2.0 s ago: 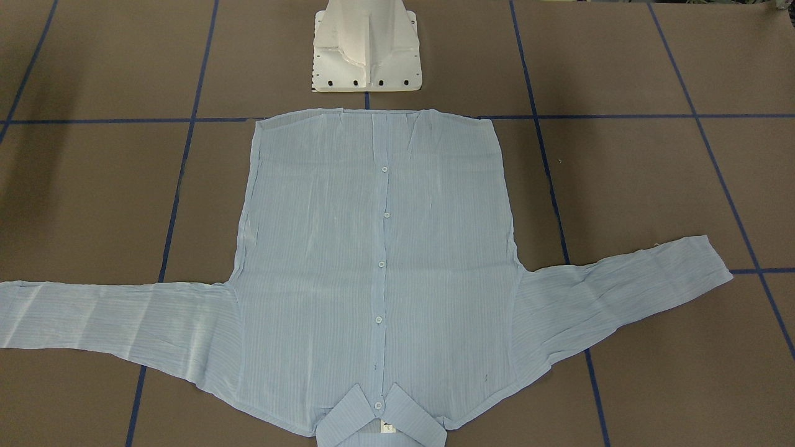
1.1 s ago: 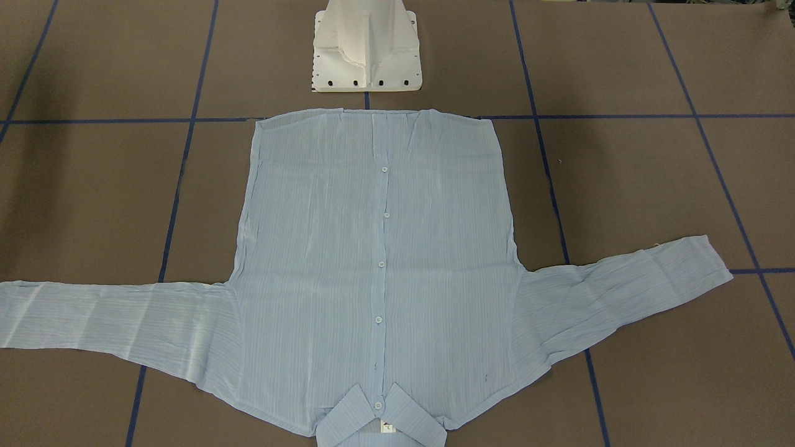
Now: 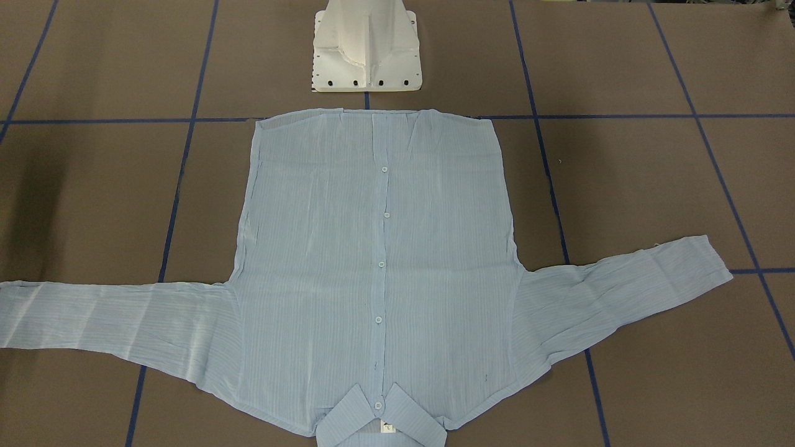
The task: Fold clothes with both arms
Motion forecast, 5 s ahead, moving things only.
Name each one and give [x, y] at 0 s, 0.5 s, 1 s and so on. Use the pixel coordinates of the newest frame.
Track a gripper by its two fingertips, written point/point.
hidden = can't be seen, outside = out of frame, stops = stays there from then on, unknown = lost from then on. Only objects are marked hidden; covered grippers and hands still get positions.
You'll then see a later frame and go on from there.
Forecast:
light blue button-up shirt: [370, 278] [370, 278] [370, 278] [370, 278] [370, 278] [370, 278] [379, 277] [388, 277] [397, 276] stops
robot's right gripper: outside [22, 300]/outside [19, 298]/outside [17, 297]/outside [9, 302]/outside [8, 307]/[7, 307] [44, 320]/[42, 320] [197, 322]/[196, 322] [335, 290]/[334, 290] [405, 255]/[404, 256] [428, 245]/[427, 246]

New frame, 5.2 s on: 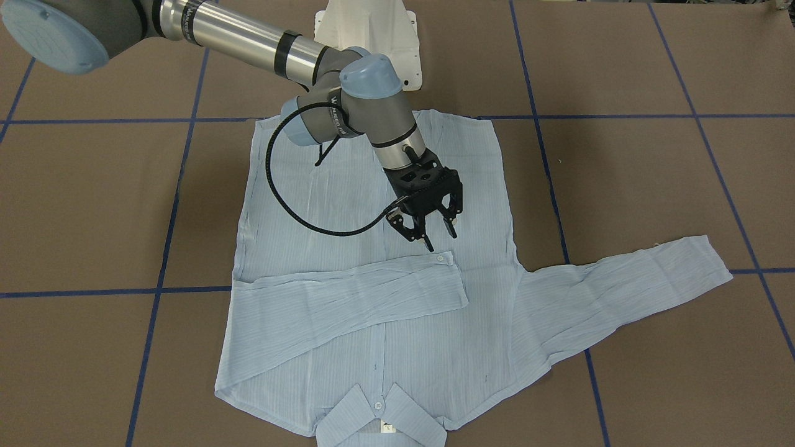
robot's left gripper: outside outside outside outside/[767, 214] [765, 233]/[725, 229] [739, 235]/[701, 232] [721, 236]/[689, 232] [714, 238]/[691, 235] [708, 239]/[695, 237] [708, 239]/[694, 237] [700, 238]/[699, 238]
robot's right gripper: [447, 241]/[434, 248] [468, 230]/[429, 249] [418, 244]/[370, 256] [270, 265]/[213, 278] [124, 273]/[60, 293] [101, 272]/[37, 293] stops

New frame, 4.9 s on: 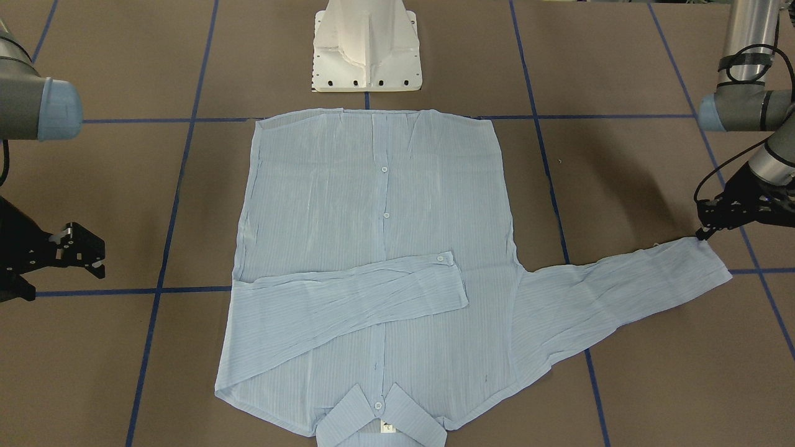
light blue button-up shirt: [401, 273] [397, 273] [393, 273] [389, 273] [385, 273] [380, 273] stops
robot's left gripper: [700, 238]/[699, 238] [683, 233]/[682, 233] [640, 234]/[640, 234] [507, 230]/[507, 230] [413, 227]/[413, 227] [358, 227]/[358, 227] [329, 223]/[329, 223] [316, 213]/[299, 212] [338, 207]/[298, 203] [374, 198]/[333, 193] [447, 186]/[405, 177]
robot's right gripper: [102, 274]/[37, 294] [102, 273]/[38, 293] [102, 271]/[38, 291] [101, 267]/[37, 287] [100, 266]/[36, 286] [99, 266]/[35, 286] [98, 266]/[35, 286] [99, 266]/[35, 285] [99, 265]/[36, 284] [107, 254]/[45, 271] [147, 209]/[91, 219]

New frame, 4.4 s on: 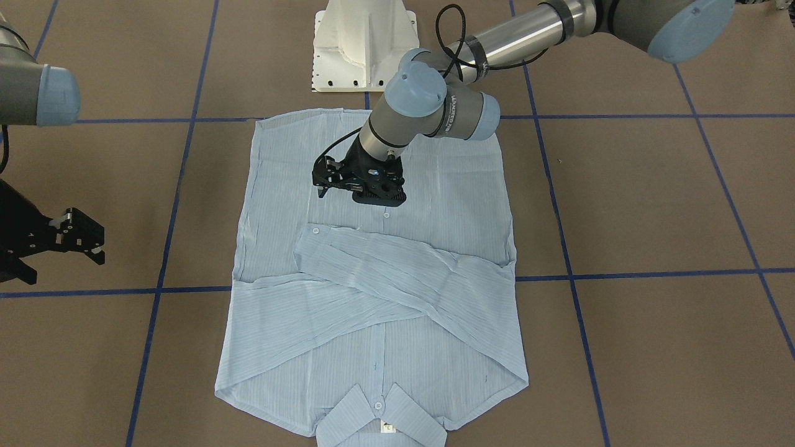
robot's left gripper: [363, 200]/[323, 195] [431, 190]/[389, 182] [477, 174]/[435, 164] [511, 158]/[470, 148] [539, 149]/[499, 137] [572, 142]/[534, 130] [568, 138]/[531, 129] [522, 125]/[487, 120] [501, 124]/[469, 124] [496, 128]/[472, 129] [492, 132]/[471, 132]
robot's right gripper: [102, 260]/[39, 278] [139, 220]/[81, 232] [171, 178]/[117, 186] [199, 152]/[149, 157] [216, 139]/[168, 143] [236, 124]/[191, 127] [242, 121]/[198, 124] stops

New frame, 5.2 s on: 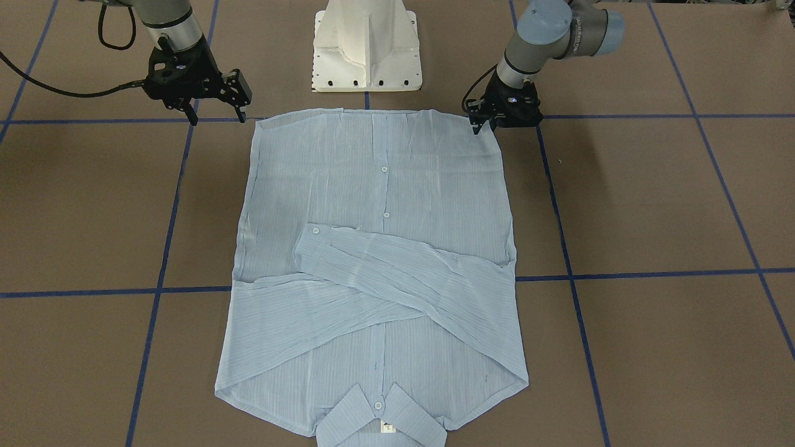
light blue button-up shirt: [375, 273] [375, 273] [375, 273] [375, 273] [375, 273] [375, 273] [375, 273] [374, 266] [372, 253] [370, 239] [370, 216]
robot's left gripper: [490, 132]/[474, 133] [481, 132]/[481, 132] [478, 129]/[478, 129] [476, 126]/[475, 126] [475, 126]/[475, 126] [476, 126]/[476, 126] [476, 126]/[476, 126] [476, 126]/[476, 126] [475, 121]/[475, 121] [472, 76]/[472, 76] [474, 21]/[473, 21]
robot's right gripper: [242, 121]/[198, 124] [237, 121]/[193, 125] [229, 120]/[189, 123] [249, 123]/[214, 126] [261, 128]/[234, 131] [267, 127]/[249, 129] [265, 126]/[254, 128] [262, 127]/[255, 128] [260, 121]/[260, 121] [251, 71]/[251, 71] [239, 11]/[239, 11]

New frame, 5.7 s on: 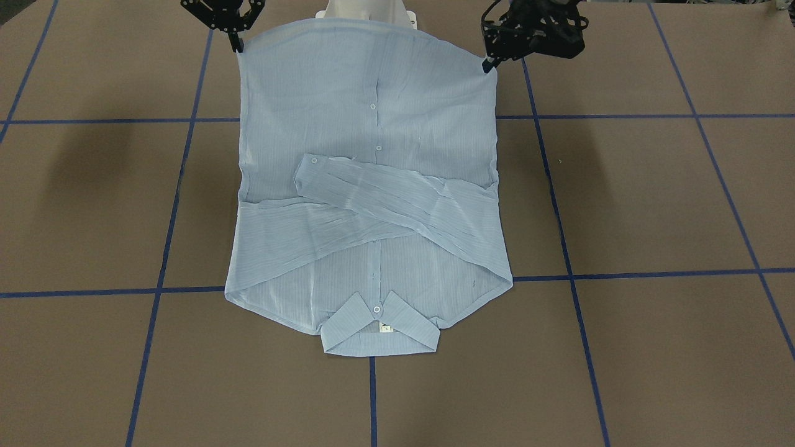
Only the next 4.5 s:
light blue button-up shirt: [370, 186] [370, 214] [370, 241] [370, 248] stops
robot's left gripper: [491, 93]/[491, 93] [501, 141]/[501, 141] [497, 206]/[496, 206] [500, 252]/[500, 252] [502, 263]/[502, 263] [515, 252]/[486, 250] [533, 214]/[493, 208] [516, 185]/[478, 179] [508, 181]/[472, 176] [504, 180]/[471, 176]
robot's right gripper: [235, 73]/[235, 73] [221, 144]/[221, 144] [218, 205]/[218, 205] [217, 260]/[217, 260] [220, 279]/[219, 279] [231, 280]/[200, 277] [233, 273]/[182, 272] stops

